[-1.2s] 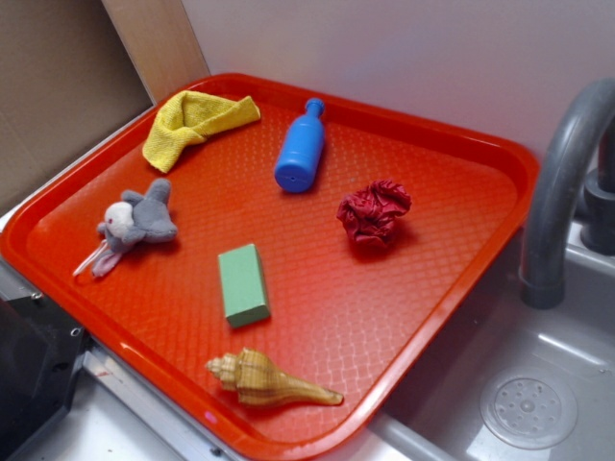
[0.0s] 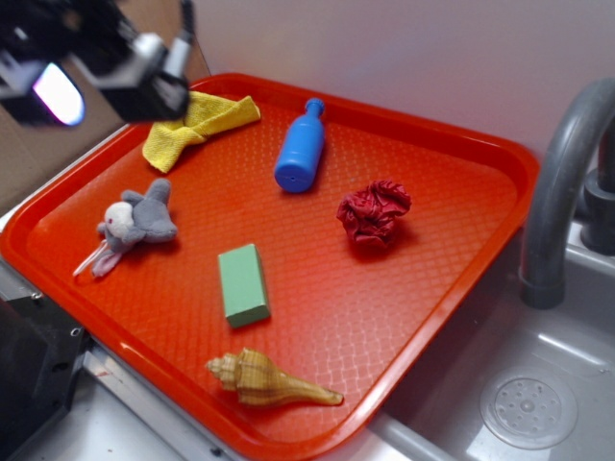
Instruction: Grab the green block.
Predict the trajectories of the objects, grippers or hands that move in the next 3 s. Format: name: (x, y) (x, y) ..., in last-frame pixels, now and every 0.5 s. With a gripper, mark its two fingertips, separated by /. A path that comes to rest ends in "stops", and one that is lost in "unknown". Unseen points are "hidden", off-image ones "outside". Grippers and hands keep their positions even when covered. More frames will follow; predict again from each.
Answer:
green block: (243, 285) (243, 285) (243, 285) (246, 288) (234, 268) (193, 192) (151, 95)
robot's right gripper: (95, 127)/(178, 123) (166, 215)/(255, 208) (203, 229)/(283, 220) (222, 285)/(298, 275) (237, 293)/(294, 287) (207, 177)/(256, 194) (139, 33)/(179, 54)

